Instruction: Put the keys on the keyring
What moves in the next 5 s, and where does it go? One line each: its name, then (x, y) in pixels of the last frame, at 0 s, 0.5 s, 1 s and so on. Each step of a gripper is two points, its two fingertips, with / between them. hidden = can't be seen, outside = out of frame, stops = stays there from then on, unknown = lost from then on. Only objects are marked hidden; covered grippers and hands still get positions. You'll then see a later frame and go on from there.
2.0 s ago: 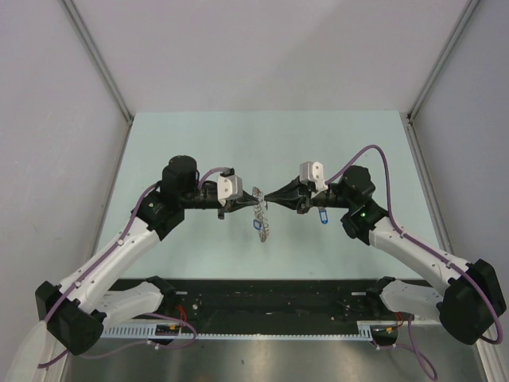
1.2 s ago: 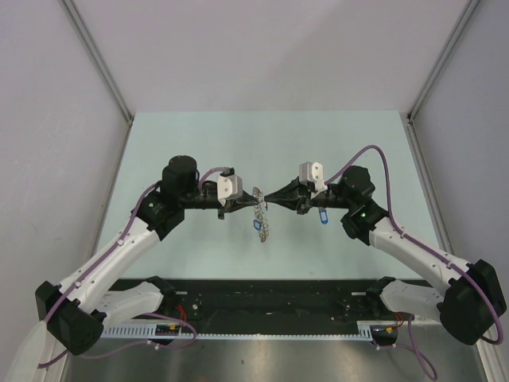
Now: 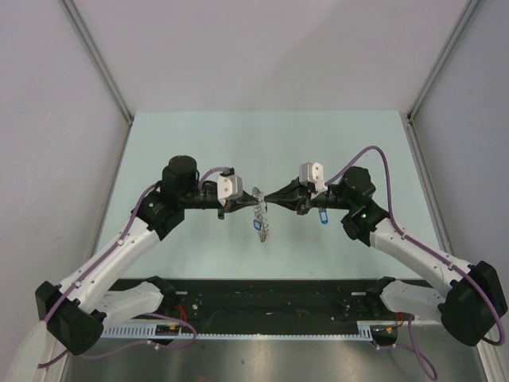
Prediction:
metal disc with many small keyrings: (260, 215) (260, 216) (261, 216) (261, 215) (262, 214) (262, 212) (262, 209) (260, 207) (250, 208) (256, 203) (259, 215)
robot's left gripper: (259, 202)/(259, 202) (259, 203)/(259, 203) (259, 204)/(259, 204) (259, 202)/(259, 202) (260, 200)/(260, 200) (261, 197)/(261, 197) (261, 194)/(261, 194) (261, 193)/(261, 193) stops

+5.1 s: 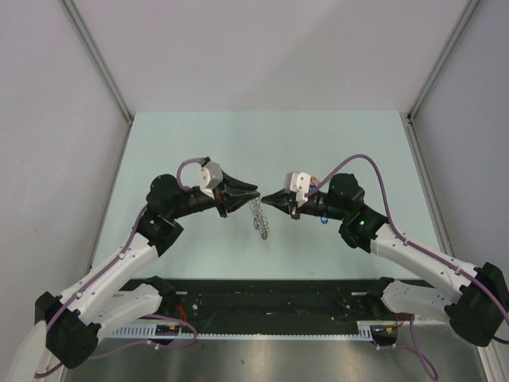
metal disc with many small keyrings: (259, 216) (261, 220) (260, 220) (259, 221) (256, 217) (254, 212) (253, 209) (253, 209) (252, 208) (253, 210) (258, 217)
robot's left gripper: (258, 188)/(260, 193) (254, 190)/(257, 202) (255, 203)/(256, 209) (257, 208)/(257, 208) (254, 201)/(254, 201) (252, 196)/(252, 196) (251, 192)/(251, 192) (251, 192)/(251, 192) (250, 190)/(250, 190) (247, 187)/(251, 194) (250, 189)/(253, 202)
robot's right gripper: (262, 198)/(262, 198) (263, 200)/(263, 200) (263, 204)/(263, 204) (262, 205)/(262, 205) (265, 200)/(265, 200) (260, 202)/(260, 202) (258, 205)/(262, 191) (256, 199)/(260, 186) (256, 196)/(257, 194) (258, 199)/(258, 199) (263, 204)/(263, 204)

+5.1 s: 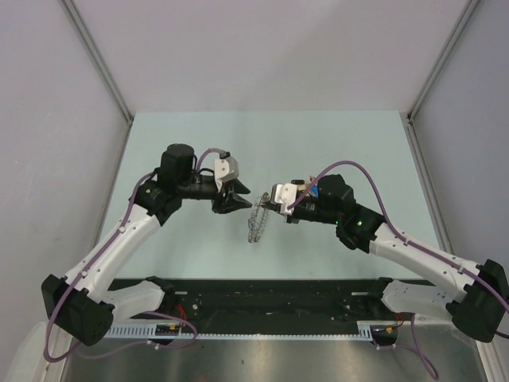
metal disc with many small keyrings: (258, 218) (259, 220) (260, 219) (260, 219) (258, 216) (257, 212) (256, 209) (248, 202) (237, 196) (228, 194) (238, 189)
key with blue tag: (251, 224) (253, 226) (256, 228) (259, 229) (260, 226) (260, 222) (258, 219) (247, 212) (237, 206) (238, 202) (247, 183)
black-headed key: (266, 205) (265, 207) (265, 208) (265, 207) (266, 203) (266, 200) (265, 199) (253, 195) (240, 192) (238, 196) (246, 190)
robot's left gripper: (250, 193)/(252, 204) (255, 202)/(256, 209) (257, 204)/(257, 209) (257, 208)/(257, 209) (255, 204)/(255, 204) (254, 198)/(254, 198) (254, 192)/(254, 192) (250, 187)/(250, 187) (230, 180)/(230, 180) (227, 166)/(232, 167) (194, 138)/(221, 143)
robot's right gripper: (263, 204)/(263, 204) (263, 206)/(263, 206) (263, 206)/(263, 206) (262, 206)/(262, 206) (266, 201)/(266, 201) (266, 197)/(266, 197) (263, 199)/(263, 199) (262, 204)/(269, 186) (280, 188)/(304, 163) (305, 186)/(335, 173) (342, 182)/(375, 180)

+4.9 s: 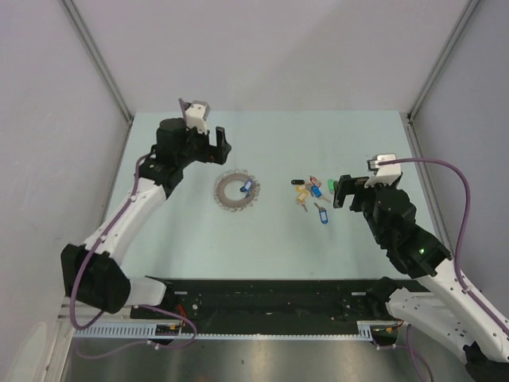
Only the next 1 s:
robot's left gripper: (204, 140)/(229, 146) (155, 163)/(186, 167) (143, 190)/(175, 193)
robot's right gripper: (336, 182)/(368, 179) (363, 184)/(398, 186) (376, 191)/(411, 196)

